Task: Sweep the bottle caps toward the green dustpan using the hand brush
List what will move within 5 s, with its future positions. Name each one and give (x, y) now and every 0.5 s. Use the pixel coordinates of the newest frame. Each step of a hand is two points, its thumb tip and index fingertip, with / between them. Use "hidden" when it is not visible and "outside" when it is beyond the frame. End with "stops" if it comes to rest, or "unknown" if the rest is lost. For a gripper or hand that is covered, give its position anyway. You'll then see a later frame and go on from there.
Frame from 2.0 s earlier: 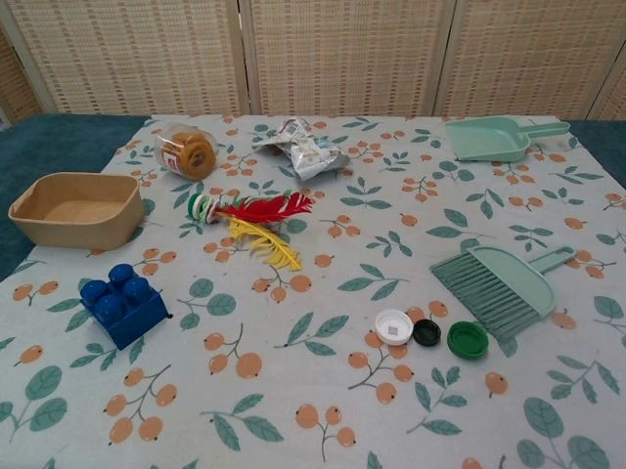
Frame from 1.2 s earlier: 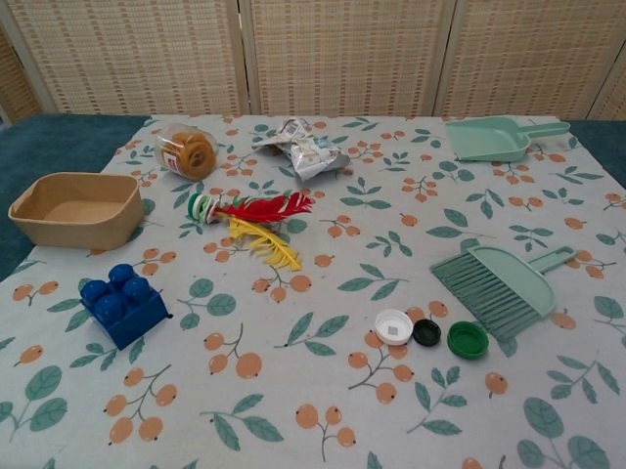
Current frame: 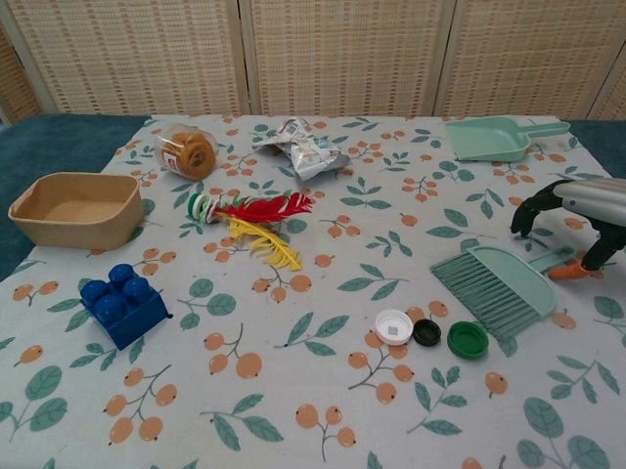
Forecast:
green hand brush: (500, 287) (497, 286) (497, 286) (499, 288) (500, 288) (479, 262) (431, 236) (383, 278) (415, 317) (457, 271) (505, 210)
green bottle cap: (468, 340) (468, 340) (468, 340) (468, 340) (468, 340) (468, 340) (468, 340) (468, 340) (468, 340) hidden (536, 236)
five-fingered robot hand: (550, 275)/(515, 231) (543, 272)/(514, 244) (541, 271)/(519, 250) (543, 275)/(525, 258) (544, 275)/(526, 257) (523, 242)/(505, 225) (474, 203)/(454, 188) (421, 227)/(397, 218) (437, 260)/(410, 257) (466, 227)/(437, 228) (511, 173)/(485, 174)

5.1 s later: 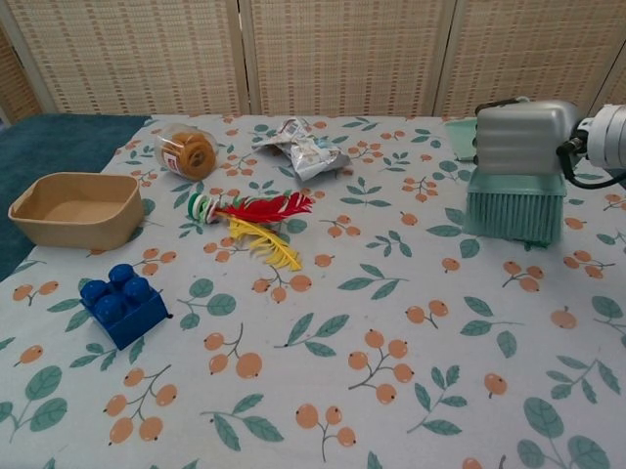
green hand brush: (515, 197) (497, 176) (499, 208) (533, 221) (557, 213) (557, 212) (575, 189) (580, 162) (526, 140) (506, 161) (536, 175)
green bottle cap: (536, 236) (547, 230) (547, 230) hidden hidden hidden hidden (583, 205) (573, 203) (573, 203) hidden
five-fingered robot hand: (520, 161)/(496, 162) (515, 135)/(488, 131) (529, 166)/(500, 157) (565, 179)/(535, 170) (586, 172)/(555, 167) (579, 175)/(551, 171) (594, 154)/(567, 152) (603, 127)/(577, 123) (562, 101)/(537, 88) (538, 126)/(514, 112) (561, 140)/(536, 132)

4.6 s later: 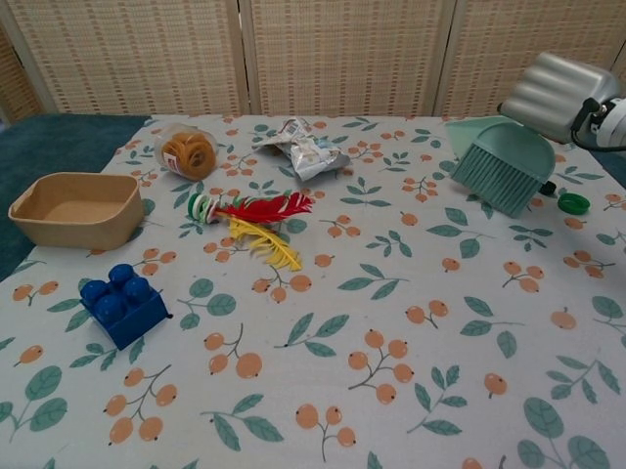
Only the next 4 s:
green hand brush: (505, 164) (548, 179) (587, 164) (544, 179) (493, 199) (512, 206) (535, 239) (522, 254) (514, 264)
green bottle cap: (573, 203) hidden hidden hidden (604, 199) stops
five-fingered robot hand: (537, 130)/(513, 116) (570, 144)/(545, 138) (612, 128)/(586, 121) (580, 152)/(563, 138) (542, 182)/(534, 160) (566, 198)/(559, 174) (585, 247)/(583, 222) (576, 255)/(563, 226) (578, 252)/(550, 218)

